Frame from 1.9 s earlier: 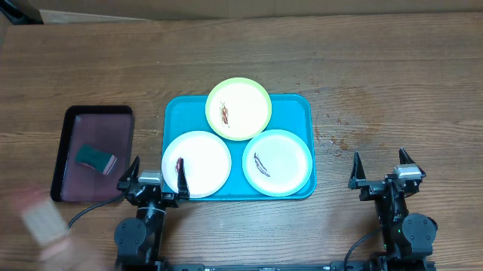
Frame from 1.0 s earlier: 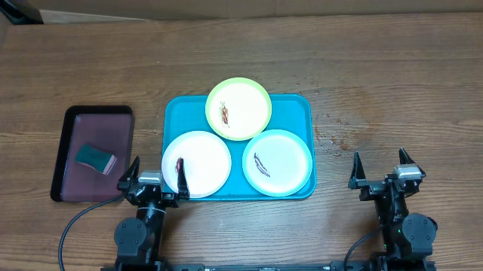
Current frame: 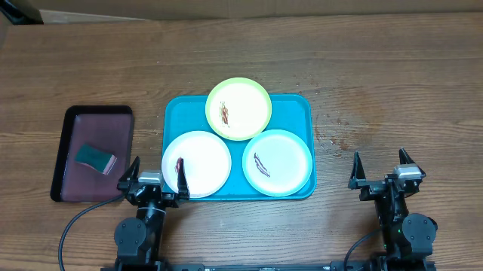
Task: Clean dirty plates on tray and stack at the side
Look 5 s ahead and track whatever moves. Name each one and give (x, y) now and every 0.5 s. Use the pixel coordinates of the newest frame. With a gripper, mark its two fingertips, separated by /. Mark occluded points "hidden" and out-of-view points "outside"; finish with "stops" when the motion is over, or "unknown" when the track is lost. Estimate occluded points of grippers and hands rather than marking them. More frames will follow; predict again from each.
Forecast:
robot's left gripper: (140, 158)/(181, 160) (140, 158)/(181, 160) (140, 158)/(181, 160) (140, 158)/(181, 160) (140, 158)/(181, 160) (137, 154)/(178, 156) (82, 169)/(139, 165) (95, 148)/(154, 152) (100, 134)/(155, 136) (89, 137)/(135, 124) (89, 158)/(109, 127)

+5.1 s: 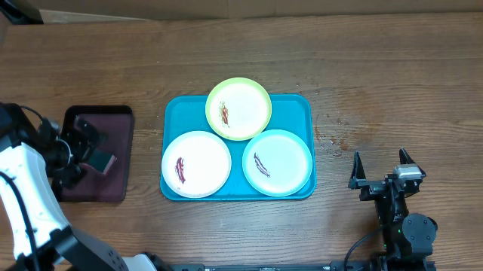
robot's left gripper: (88, 170)/(107, 137) (69, 175)/(87, 140) (85, 178)/(101, 147) (96, 162)/(96, 161) (83, 170)/(98, 139) (83, 168)/(91, 153) (104, 180)/(117, 148) (106, 178)/(117, 152) (98, 173)/(102, 166) (92, 182)/(107, 150) (88, 165)/(89, 164)

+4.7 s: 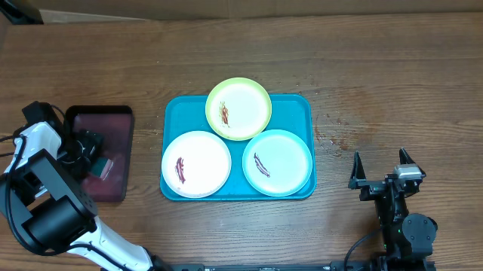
green and pink sponge: (94, 165) (93, 165) (94, 165) (97, 164) (100, 163) (99, 166) (86, 155) (85, 148) (89, 145) (78, 138) (77, 140)
robot's left gripper: (84, 178)/(99, 149) (84, 174)/(94, 154) (98, 169)/(100, 166) (98, 175)/(111, 143) (98, 173)/(108, 149) (101, 166)/(101, 165) (82, 149)/(82, 148) (101, 150)/(101, 150) (78, 131)/(78, 131) (98, 153)/(98, 153) (78, 134)/(79, 134)

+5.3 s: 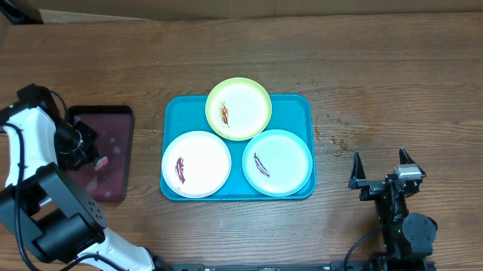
green and pink sponge: (97, 160) (99, 159) (93, 135) (149, 129) (208, 155) (213, 167) stops
robot's left gripper: (96, 158)/(96, 158) (80, 139)/(80, 138) (76, 123)/(76, 122) (158, 122)/(159, 121) (218, 160)/(219, 160) (193, 175)/(226, 164) (157, 121)/(187, 104) (139, 130)/(174, 109) (142, 131)/(176, 109) (144, 129)/(178, 108) (145, 128)/(177, 108)
robot's right gripper: (357, 152)/(400, 150) (357, 152)/(400, 150) (357, 152)/(400, 150) (357, 152)/(400, 150) (357, 152)/(400, 150) (357, 152)/(400, 150) (357, 152)/(400, 149) (343, 175)/(390, 148) (356, 131)/(402, 111) (320, 79)/(342, 80) (244, 125)/(273, 120)

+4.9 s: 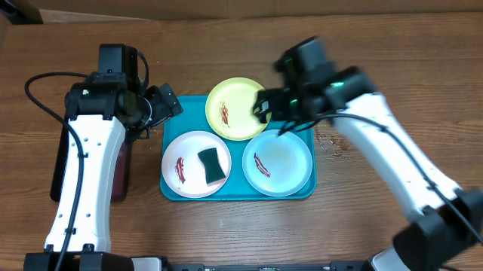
robot's left gripper: (145, 127)/(177, 107) (146, 128)/(176, 109) (146, 129)/(175, 111) (144, 136)/(178, 116) (149, 148)/(179, 130) (172, 160)/(193, 149) (192, 166)/(212, 157) (199, 169)/(218, 161) (203, 167)/(218, 160) (210, 166)/(218, 163) (200, 166)/(200, 166)
robot's right gripper: (251, 116)/(284, 113) (225, 142)/(242, 137) (224, 148)/(238, 144) (226, 150)/(237, 147) (231, 155)/(239, 152) (232, 152)/(235, 152) stops

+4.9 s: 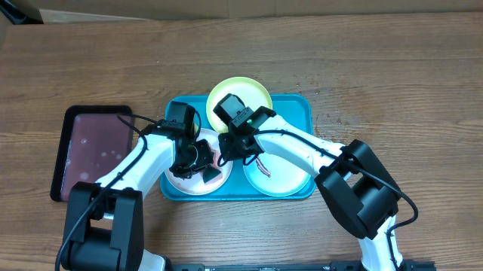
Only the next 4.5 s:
green and pink sponge: (209, 167) (188, 166) (184, 156) (198, 149) (185, 162) (156, 159) (170, 164) (181, 171) (160, 151) (115, 144)
white plate: (198, 162) (196, 162) (196, 162) (197, 163) (194, 163) (195, 165) (198, 163) (198, 161) (200, 159) (205, 138)
robot's left gripper: (204, 166)/(205, 166) (169, 165)/(170, 165) (163, 147)/(163, 146) (200, 147)/(200, 147) (177, 158)/(177, 158) (150, 165)/(150, 165) (169, 149)/(170, 149) (180, 172)/(180, 172) (145, 147)/(145, 147) (102, 131)/(102, 131)
robot's right gripper: (233, 152)/(233, 152) (232, 153)/(232, 153) (232, 154)/(232, 154) (232, 153)/(232, 153) (232, 153)/(232, 153) (227, 157)/(227, 157) (232, 153)/(232, 153) (234, 149)/(234, 149) (234, 149)/(234, 149) (236, 131)/(236, 131)

